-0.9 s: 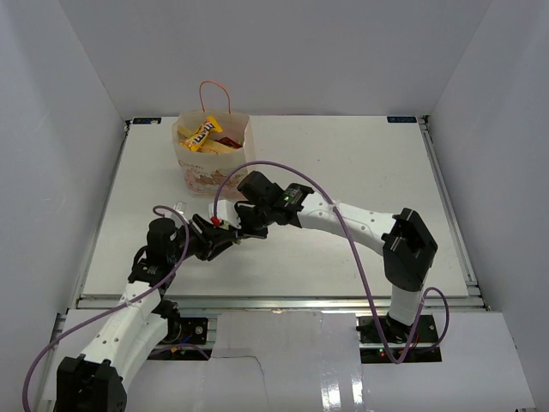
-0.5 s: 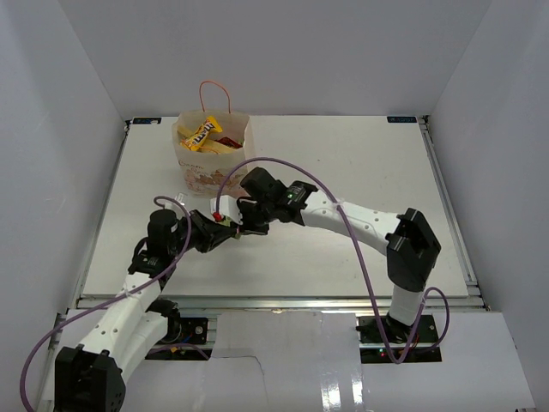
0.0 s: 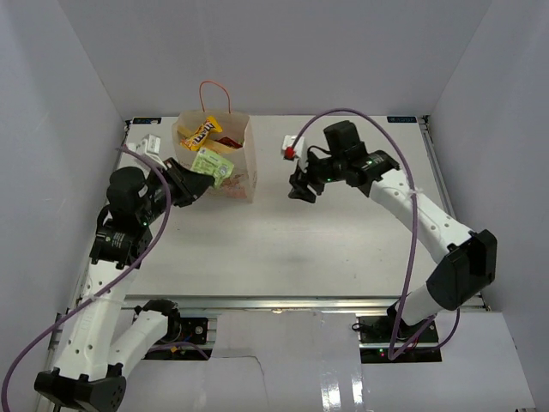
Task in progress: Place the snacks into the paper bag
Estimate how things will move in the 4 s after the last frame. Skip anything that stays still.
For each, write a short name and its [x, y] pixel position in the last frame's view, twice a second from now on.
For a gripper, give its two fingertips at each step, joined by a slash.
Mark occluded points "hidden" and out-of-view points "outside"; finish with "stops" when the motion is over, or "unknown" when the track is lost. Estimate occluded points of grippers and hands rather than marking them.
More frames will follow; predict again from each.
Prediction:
light green snack packet: [212, 167] [217, 105] [226, 135] [238, 147] stops
robot's left gripper: [211, 178]/[213, 177] [216, 112]/[218, 111] [214, 122]/[229, 116] [186, 137]/[213, 133] [174, 215]/[201, 214] [178, 218]/[203, 216] [179, 218]/[203, 216] stops
robot's right gripper: [287, 197]/[291, 179] [316, 216]/[322, 200] [320, 212]/[327, 197] [326, 209]/[337, 192] [343, 189]/[364, 173] [350, 178]/[375, 166] [352, 179]/[378, 167] [356, 179]/[382, 168] [360, 182]/[387, 173]

